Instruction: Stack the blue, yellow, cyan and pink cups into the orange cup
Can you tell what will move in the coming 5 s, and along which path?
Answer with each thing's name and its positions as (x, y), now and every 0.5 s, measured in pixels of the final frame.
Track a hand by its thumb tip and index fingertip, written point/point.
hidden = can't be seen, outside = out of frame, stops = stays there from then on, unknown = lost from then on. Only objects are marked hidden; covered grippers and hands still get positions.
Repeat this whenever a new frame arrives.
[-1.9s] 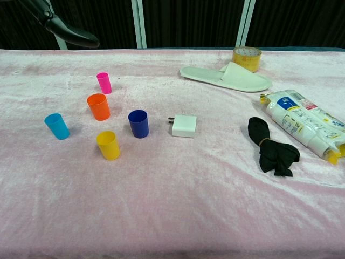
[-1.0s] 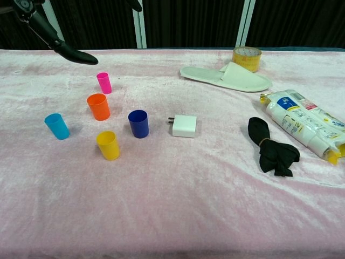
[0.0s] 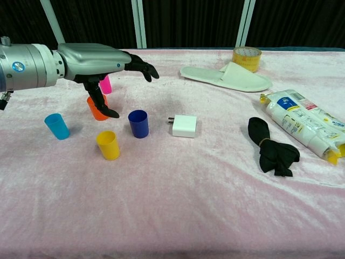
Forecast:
dark blue cup: (139, 124) (139, 124) (138, 121) (133, 106) (106, 87) (89, 83) (94, 93) (99, 106) stops
five-fingered robot hand: (118, 116)/(157, 77) (124, 125)/(157, 96) (130, 126)/(153, 109) (128, 110)/(144, 97) (102, 91)/(115, 79) (85, 87)/(97, 75) (89, 97)/(103, 85) (78, 107)/(108, 75) (56, 115)/(93, 76) (72, 145)/(113, 108) (94, 151)/(125, 126)

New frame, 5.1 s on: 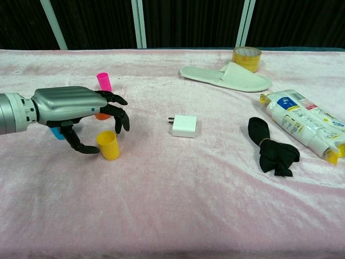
yellow cup: (108, 145) (113, 145) (101, 91) (89, 73) (93, 85) (95, 97) (100, 105) stops
cyan cup: (57, 126) (57, 126) (57, 126) (57, 126) (57, 126) (57, 126) (57, 126) (57, 126) (57, 126) (61, 126) (56, 113)
five-fingered robot hand: (99, 151)/(127, 129) (106, 149)/(124, 138) (94, 96)/(111, 80) (84, 78)/(97, 64) (88, 88)/(99, 76) (84, 99)/(99, 83) (53, 109)/(82, 74) (14, 127)/(45, 93) (37, 128)/(59, 108) (54, 129)/(69, 117) (51, 117)/(63, 105)

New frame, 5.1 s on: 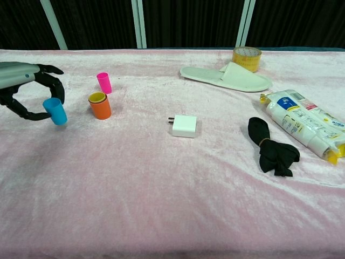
cyan cup: (55, 111) (75, 77) (89, 85) (92, 89) (96, 98) (100, 104) stops
five-fingered robot hand: (50, 115)/(62, 103) (70, 81)/(81, 69) (86, 88)/(95, 76) (88, 92)/(98, 80) (87, 91)/(102, 71) (88, 78)/(106, 52) (93, 73)/(109, 50) (97, 79)/(110, 60) (99, 84)/(110, 70) (100, 86)/(110, 75) (102, 85)/(110, 75)

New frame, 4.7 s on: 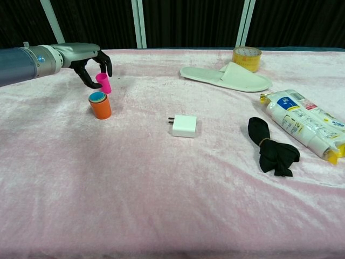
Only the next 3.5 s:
pink cup: (103, 84) (103, 82) (102, 69) (90, 67) (84, 79) (94, 86) (97, 96) (99, 102)
five-fingered robot hand: (101, 86)/(111, 76) (102, 83)/(109, 75) (101, 70)/(107, 62) (88, 68)/(96, 60) (80, 80)/(90, 72) (91, 87)/(100, 80) (90, 94)/(104, 83) (77, 91)/(103, 57)

